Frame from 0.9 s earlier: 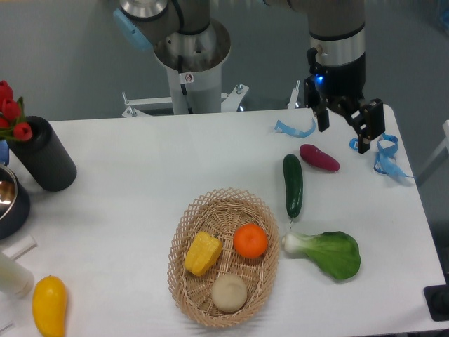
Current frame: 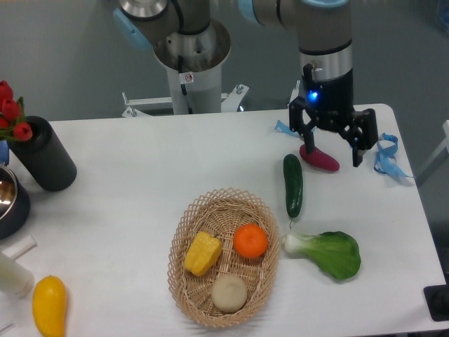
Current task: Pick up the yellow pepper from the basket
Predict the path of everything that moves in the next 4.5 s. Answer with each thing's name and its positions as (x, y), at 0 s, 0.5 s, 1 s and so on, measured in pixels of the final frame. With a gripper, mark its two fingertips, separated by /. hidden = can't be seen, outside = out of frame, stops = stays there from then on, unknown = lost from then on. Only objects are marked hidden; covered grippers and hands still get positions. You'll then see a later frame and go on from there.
yellow pepper: (203, 253) (203, 253) (203, 253) (203, 253) (203, 253) (203, 253) (203, 253) (208, 255) (221, 257) (233, 260)
gripper: (356, 164)/(313, 152) (321, 195)/(276, 186) (290, 215)/(246, 206) (259, 236)/(220, 222) (233, 244)/(198, 227) (226, 245)/(191, 228) (223, 249)/(189, 231) (219, 250)/(193, 236) (213, 249)/(203, 244) (242, 250)/(229, 245)

